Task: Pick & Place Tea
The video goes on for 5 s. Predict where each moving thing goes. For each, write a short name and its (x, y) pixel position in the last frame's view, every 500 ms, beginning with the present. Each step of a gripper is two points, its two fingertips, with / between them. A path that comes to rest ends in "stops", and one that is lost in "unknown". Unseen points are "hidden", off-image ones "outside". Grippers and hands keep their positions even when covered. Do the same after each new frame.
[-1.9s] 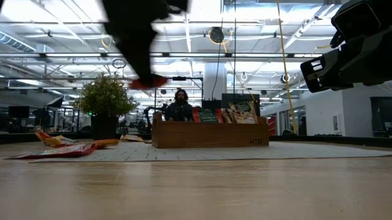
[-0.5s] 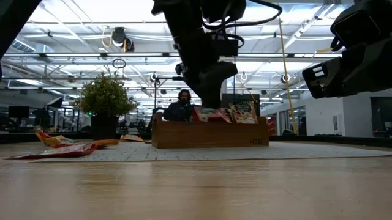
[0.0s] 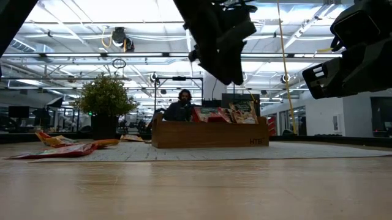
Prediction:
robot's left gripper: (231, 85)/(242, 85) (217, 117)/(225, 117) (216, 125)/(221, 125) (214, 126)/(219, 126) (210, 135)/(215, 136) (207, 133)/(212, 135) (215, 137)/(218, 138) (225, 115)/(229, 114) (166, 100)/(165, 100) (109, 99)/(109, 100) (89, 147)/(99, 153)

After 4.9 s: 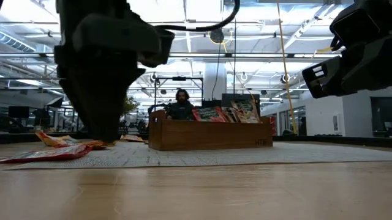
red tea packet: (46, 155) (49, 154) (53, 154) (55, 154) (54, 154) (54, 154) (112, 139) (169, 124) (216, 113) (216, 118) (217, 118)
robot's left gripper: (95, 138)/(106, 144) (16, 161)/(9, 166) (13, 155)/(7, 161) (29, 143)/(27, 152) (64, 150)/(67, 158) (65, 165)/(67, 171) (115, 99)/(116, 99) (224, 88)/(225, 88) (230, 116)/(231, 116) (228, 125)/(233, 127) (226, 111)/(237, 114)
robot's right gripper: (337, 87)/(323, 91) (337, 88)/(323, 92) (337, 88)/(323, 92) (337, 88)/(323, 92) (337, 88)/(323, 92) (337, 89)/(323, 93) (337, 89)/(323, 93) (337, 89)/(323, 93) (339, 96)/(325, 99) stops

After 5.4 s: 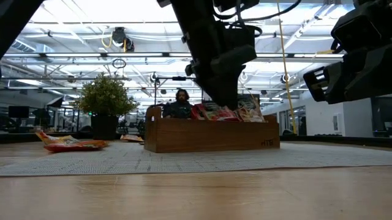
robot's left gripper: (227, 106)/(237, 109) (228, 111)/(236, 112) (232, 125)/(235, 125) (230, 121)/(231, 121) (229, 108)/(229, 109) (222, 132)/(222, 132) (226, 124)/(228, 124) (216, 111)/(218, 111) (157, 88)/(163, 90) (76, 133)/(75, 146) (64, 155)/(66, 157)

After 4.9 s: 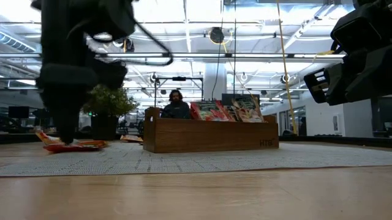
red tea packet: (72, 148) (74, 148) (99, 120) (176, 62) (218, 59) (215, 101) (214, 108) (215, 107) (216, 104) (219, 96) (222, 92)
robot's left gripper: (66, 143)/(67, 147) (72, 161)/(79, 162) (78, 154)/(78, 154) (187, 49)/(187, 49) (238, 87)/(238, 87) (225, 97)/(225, 97) (221, 103)/(221, 103) (223, 100)/(223, 100) (224, 94)/(224, 94) (225, 92)/(226, 92) (226, 44)/(226, 44)
robot's right gripper: (341, 98)/(327, 101) (341, 98)/(327, 101) (341, 98)/(327, 101) (340, 96)/(326, 100) (340, 95)/(326, 99) (340, 97)/(326, 100) (284, 82)/(279, 83) (238, 91)/(235, 96) (224, 98)/(227, 102) (223, 84)/(223, 84) (225, 69)/(225, 69)

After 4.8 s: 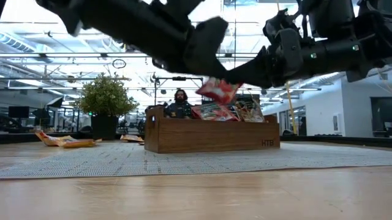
red tea packet: (220, 89) (224, 96) (226, 106) (218, 115) (213, 115) (215, 118) (217, 116) (217, 116) (216, 117) (216, 117) (219, 112)
robot's left gripper: (227, 72)/(229, 72) (211, 4)/(214, 2) (203, 29)/(205, 28) (199, 42)/(202, 40) (197, 52)/(200, 51) (196, 53)/(199, 52) (196, 54)/(199, 53) (196, 55)/(198, 54) (193, 60)/(195, 59) stops
robot's right gripper: (224, 78)/(224, 78) (228, 85)/(228, 85) (219, 95)/(219, 95) (211, 105)/(211, 105) (209, 115)/(209, 115) (207, 108)/(206, 106) (209, 89)/(208, 82) (227, 77)/(227, 77) (224, 119)/(224, 119) (225, 135)/(225, 135) (222, 122)/(222, 122)

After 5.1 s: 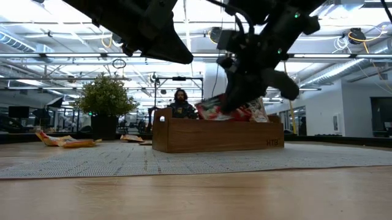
robot's left gripper: (193, 60)/(195, 59) (193, 61)/(195, 60) (192, 61)/(195, 61) (192, 61)/(195, 61) (192, 62)/(195, 61) (191, 69)/(194, 68) (191, 75)/(193, 74) (148, 107)/(159, 105) (129, 123)/(143, 123) (129, 139)/(143, 138) (125, 149)/(139, 150)
robot's right gripper: (221, 114)/(221, 114) (234, 115)/(234, 115) (234, 126)/(234, 126) (235, 123)/(235, 123) (234, 102)/(234, 102) (259, 51)/(259, 51) (285, 76)/(284, 76) (289, 76)/(288, 76) stops

